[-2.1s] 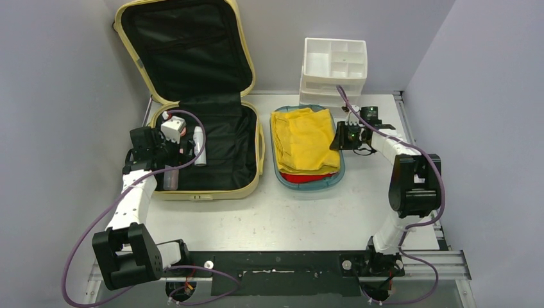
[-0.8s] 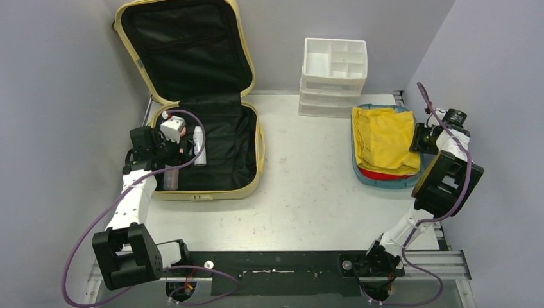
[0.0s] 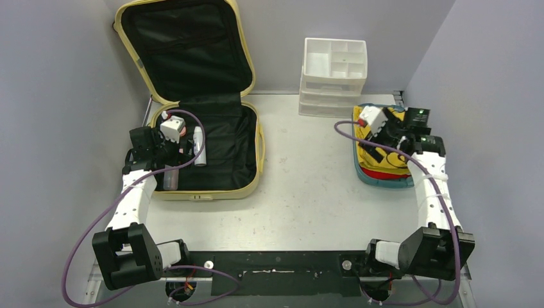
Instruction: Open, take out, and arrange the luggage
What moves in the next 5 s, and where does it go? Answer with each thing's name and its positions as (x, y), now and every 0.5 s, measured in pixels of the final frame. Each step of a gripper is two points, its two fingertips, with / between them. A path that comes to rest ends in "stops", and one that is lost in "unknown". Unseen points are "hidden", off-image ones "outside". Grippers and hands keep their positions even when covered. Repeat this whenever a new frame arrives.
blue basket with folded clothes: (389, 145) (389, 145) (393, 141) (397, 133) (399, 128) (397, 127) (396, 124) (395, 117) (394, 111) stops
robot's right gripper: (369, 148)/(383, 129) (357, 175)/(368, 157) (368, 171)/(379, 159) (374, 162)/(386, 152) (371, 149)/(385, 139) (407, 144)/(428, 137) (399, 170)/(415, 166) (388, 158)/(403, 155) (387, 151)/(402, 149) (383, 120)/(399, 116) (362, 72)/(377, 71)

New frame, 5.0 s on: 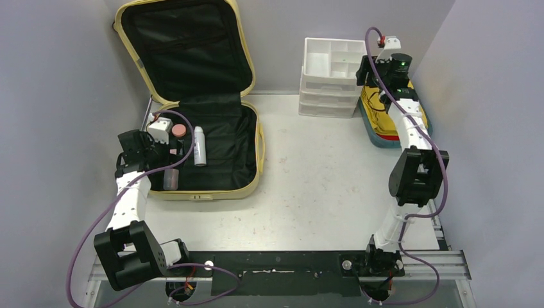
white drawer organizer: (333, 77) (333, 77) (329, 79) (330, 100) (330, 107) (330, 107) (330, 107) (323, 109) (312, 110) (309, 115) (307, 120)
clear plastic drawer: (332, 82) (332, 82) (329, 84) (329, 104) (329, 111) (329, 111) (329, 111) (322, 113) (311, 114) (308, 119) (306, 124)
robot's left gripper: (164, 152)/(186, 156) (163, 153)/(185, 157) (162, 153)/(184, 157) (162, 152)/(185, 156) (175, 143)/(197, 151) (232, 112)/(248, 130) (264, 128)/(275, 147) (266, 122)/(278, 140) (256, 111)/(273, 128) stops
robot's right gripper: (359, 73)/(374, 72) (360, 64)/(372, 64) (360, 72)/(362, 72) (362, 96)/(364, 96) (364, 91)/(376, 91) (373, 62)/(380, 63) (373, 70)/(376, 70) (350, 100)/(352, 100) (343, 104)/(344, 103) (329, 124)/(331, 123) (352, 121)/(352, 119)

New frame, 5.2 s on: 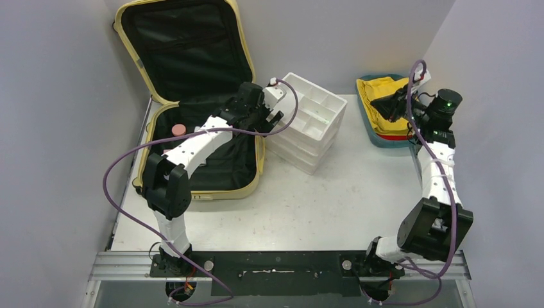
white drawer organizer: (306, 123) (310, 120) (325, 121) (338, 122) (342, 123) (342, 123) (342, 123) (338, 124) stops
clear plastic drawer: (304, 126) (308, 124) (323, 124) (336, 125) (339, 125) (339, 125) (339, 125) (334, 126) (331, 126) stops
robot's left gripper: (252, 111)/(269, 126) (254, 111)/(271, 127) (282, 104)/(296, 121) (297, 110)/(311, 128) (295, 103)/(309, 121) (301, 95)/(316, 113) (307, 100)/(321, 119) (309, 102)/(323, 120) (286, 91)/(304, 108) (277, 93)/(296, 108) (276, 100)/(295, 116)
robot's right gripper: (371, 101)/(372, 101) (338, 101)/(339, 101) (355, 121)/(355, 121) (381, 122)/(382, 122) (363, 118)/(363, 118) (356, 119)/(356, 119) (347, 123)/(347, 123) (344, 123)/(344, 123) (374, 113)/(376, 114) (381, 103)/(386, 103) (355, 95)/(367, 92)

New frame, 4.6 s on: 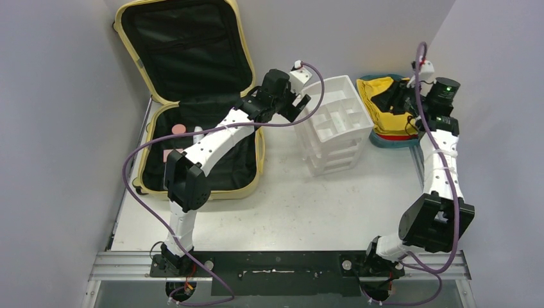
clear plastic drawer: (331, 126) (329, 126) (329, 126) (320, 127) (311, 128) (307, 129) stops
robot's left gripper: (276, 93)/(296, 109) (277, 101)/(295, 116) (275, 101)/(294, 117) (271, 102)/(287, 116) (266, 101)/(282, 115) (233, 82)/(256, 96) (184, 135)/(206, 141) (189, 143)/(210, 147) (182, 141)/(203, 143) (186, 142)/(205, 143) (195, 151)/(208, 151)
robot's right gripper: (373, 98)/(381, 98) (355, 98)/(366, 95) (358, 103)/(368, 100) (358, 103)/(368, 100) (358, 103)/(368, 101) (351, 106)/(374, 100) (360, 98)/(387, 92) (361, 104)/(387, 99) (363, 105)/(389, 100) (366, 106)/(391, 102) (367, 108)/(393, 105)

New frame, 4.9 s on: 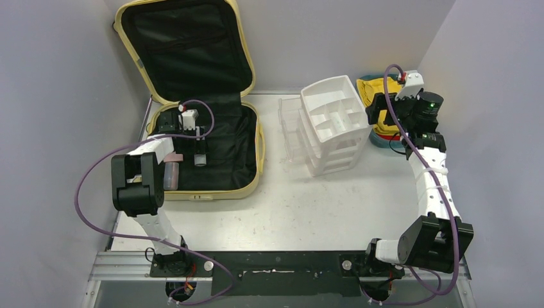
white spray bottle: (200, 145) (201, 143) (229, 105) (275, 99) (292, 105) (296, 110) (298, 112) (301, 124) stops
robot's left gripper: (194, 151)/(209, 150) (202, 148)/(204, 148) (221, 108)/(227, 109) (285, 104)/(290, 103) (295, 113)/(300, 111) (296, 116)/(301, 114) (296, 116)/(302, 114) (295, 116)/(303, 113) (279, 98)/(289, 99) (260, 115)/(260, 115) (281, 125)/(281, 125)
robot's right gripper: (368, 108)/(393, 105) (369, 109)/(394, 105) (375, 109)/(401, 107) (387, 110)/(412, 111) (387, 110)/(411, 111) (387, 110)/(411, 111) (386, 110)/(411, 111) (386, 110)/(411, 111) (386, 110)/(411, 111) (384, 111)/(407, 112) (369, 119)/(389, 120)

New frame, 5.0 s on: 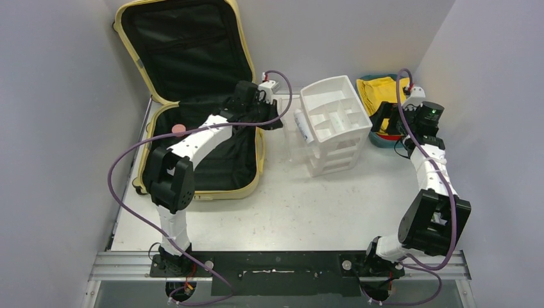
clear plastic drawer: (306, 129) (326, 127) (330, 126) (332, 126) (332, 126) (332, 126) (335, 126) stops
robot's left gripper: (283, 125)/(283, 125) (300, 123)/(300, 123) (302, 120)/(302, 120) (283, 101)/(283, 102) (294, 107)/(294, 107) (306, 119)/(306, 119) (311, 122)/(311, 122) (314, 126)/(315, 126) (299, 126)/(300, 126) (292, 124)/(300, 127) (297, 124)/(305, 127)
robot's right gripper: (368, 119)/(389, 120) (364, 120)/(384, 120) (365, 120)/(385, 120) (384, 121)/(385, 121) (366, 135)/(366, 135) (350, 137)/(350, 137) (347, 135)/(347, 135) (345, 134)/(345, 134) (367, 128)/(369, 130) (367, 122)/(380, 126) (367, 122)/(381, 127)

